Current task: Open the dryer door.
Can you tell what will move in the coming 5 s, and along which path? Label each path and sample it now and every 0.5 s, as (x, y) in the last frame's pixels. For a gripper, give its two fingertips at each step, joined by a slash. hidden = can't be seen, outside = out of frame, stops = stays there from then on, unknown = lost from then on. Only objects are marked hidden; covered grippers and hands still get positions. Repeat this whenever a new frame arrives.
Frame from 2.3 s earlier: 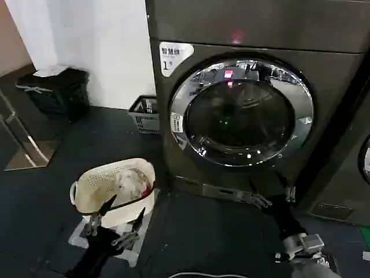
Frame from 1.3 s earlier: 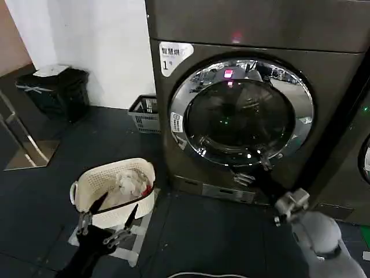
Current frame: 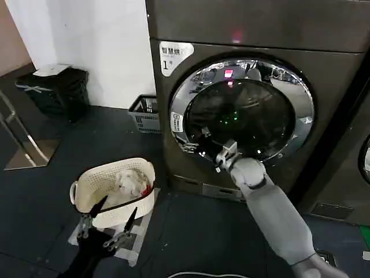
round chrome-rimmed dryer door: (242, 113) (242, 113) (241, 118) (241, 123) (244, 134) (249, 143) (254, 152) (263, 161) (277, 169) (309, 177) (337, 182)
robot's left gripper: (109, 198)/(137, 208) (110, 198)/(138, 208) (103, 193)/(130, 201) (101, 176)/(124, 184) (104, 155)/(121, 161) (132, 155)/(146, 164) (176, 151)/(187, 163) (214, 160)/(224, 176) (244, 175)/(254, 196) (278, 188)/(290, 213) (318, 198)/(333, 226)
robot's right gripper: (177, 133)/(191, 122) (170, 133)/(184, 123) (172, 145)/(183, 132) (180, 173)/(185, 154) (202, 212)/(199, 185) (233, 217)/(228, 187) (289, 189)/(293, 164) outside outside stops

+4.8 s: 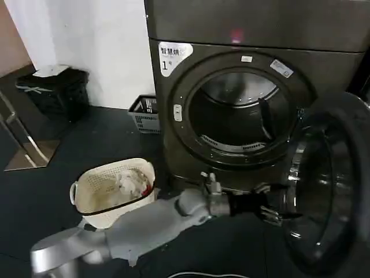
round chrome-rimmed dryer door: (328, 181) (350, 183) (361, 177) (365, 173) stops
robot's left gripper: (302, 196)/(316, 223) (343, 197)/(361, 225) (341, 184)/(360, 209) (334, 175)/(353, 198) (352, 167)/outside (301, 164)/(321, 189) (240, 167)/(252, 190) (183, 174)/(193, 192) (140, 186)/(149, 205) (108, 188)/(116, 207) (94, 188)/(103, 207)

